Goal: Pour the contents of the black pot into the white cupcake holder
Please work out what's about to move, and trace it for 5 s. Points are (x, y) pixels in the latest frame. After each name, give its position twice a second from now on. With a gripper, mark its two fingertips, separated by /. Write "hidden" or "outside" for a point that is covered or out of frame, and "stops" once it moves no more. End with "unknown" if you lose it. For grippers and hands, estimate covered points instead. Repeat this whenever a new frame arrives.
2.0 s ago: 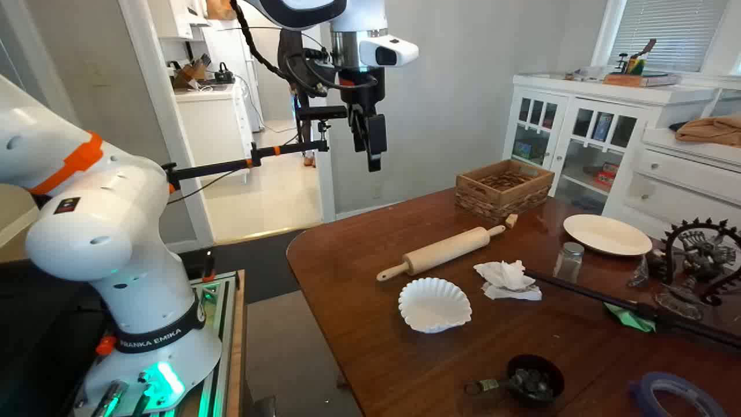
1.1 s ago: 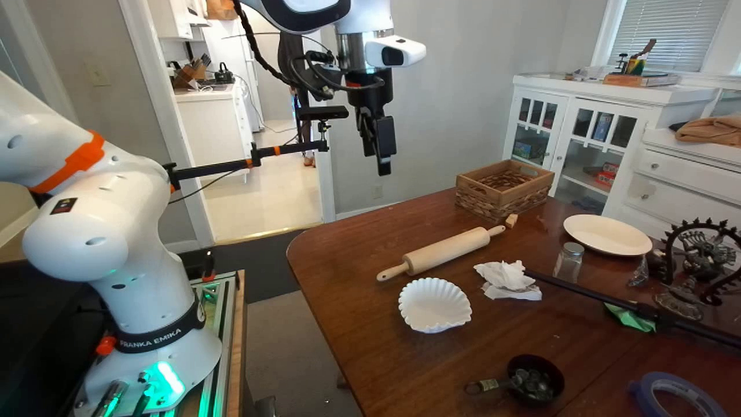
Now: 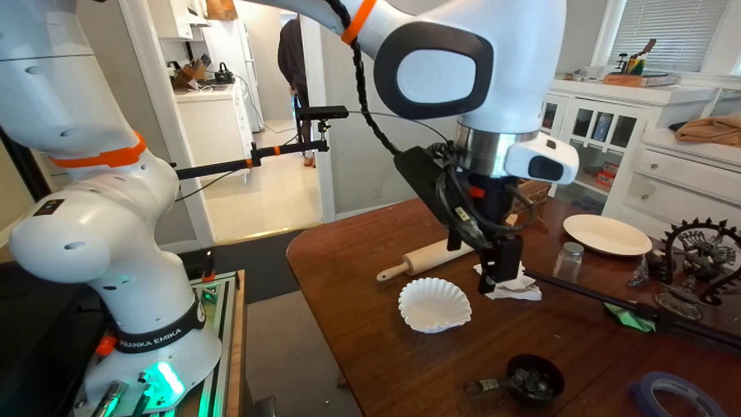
small black pot with handle: (528, 380) (528, 380) (528, 380) (528, 380) (528, 380) (528, 380) (529, 381) (531, 383) (530, 378) (505, 341) (477, 312)
gripper: (486, 293)/(455, 254) (506, 340)/(480, 292) (506, 348)/(482, 300) (508, 375)/(485, 323) (511, 393)/(487, 341) (503, 402)/(481, 352) (503, 412)/(485, 371) (501, 399)/(495, 385) (504, 396)/(496, 383) (489, 355)/(477, 347) (471, 323)/(458, 319)

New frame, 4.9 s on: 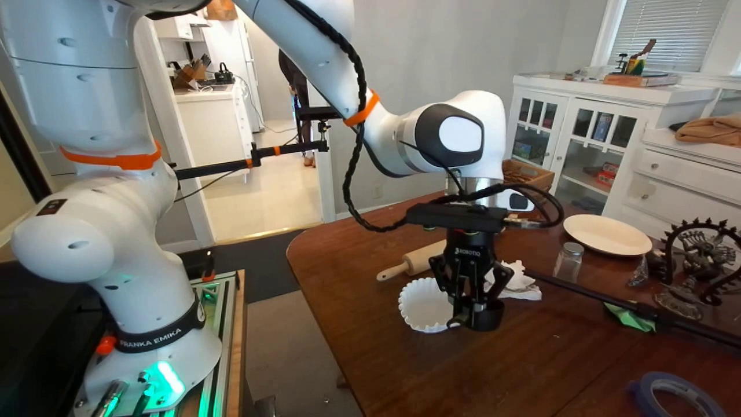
small black pot with handle: (480, 314) (456, 301) (454, 299) (443, 290) (442, 286) (444, 285) (446, 284) (442, 281) (450, 283) (455, 282) (458, 276)
gripper: (474, 326)/(461, 322) (454, 309)/(441, 307) (453, 307)/(440, 306) (446, 288)/(433, 289) (456, 277)/(443, 279) (467, 275)/(454, 278) (466, 266)/(454, 269) (454, 255)/(443, 258) (464, 251)/(453, 254) (469, 248)/(458, 251) (470, 243)/(460, 246)

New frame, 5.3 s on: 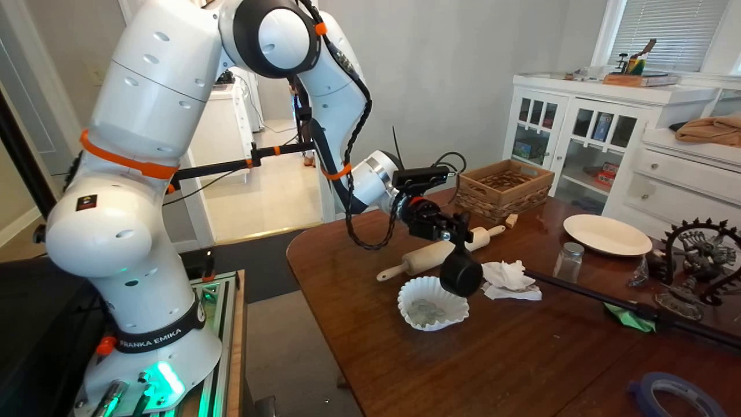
small black pot with handle: (461, 272) (468, 283) (476, 294) (466, 333) (456, 337) (462, 337) (498, 342) (534, 328) (520, 310) (493, 308) (482, 335)
gripper: (473, 237)/(463, 239) (475, 226)/(467, 228) (491, 252)/(480, 255) (488, 327)/(470, 329) (460, 331)/(442, 330) (454, 348)/(438, 343) (484, 362)/(471, 354) (530, 363)/(517, 356) (507, 324)/(497, 317) (475, 333)/(466, 324) (462, 358)/(453, 347)

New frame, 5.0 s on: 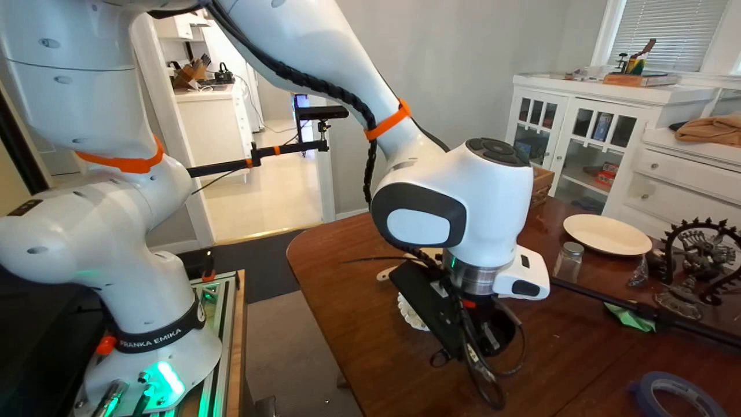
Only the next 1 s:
small black pot with handle: (482, 335) (478, 350) (475, 366)
gripper: (462, 358)/(453, 347) (459, 374)/(450, 363) (467, 391)/(452, 374)

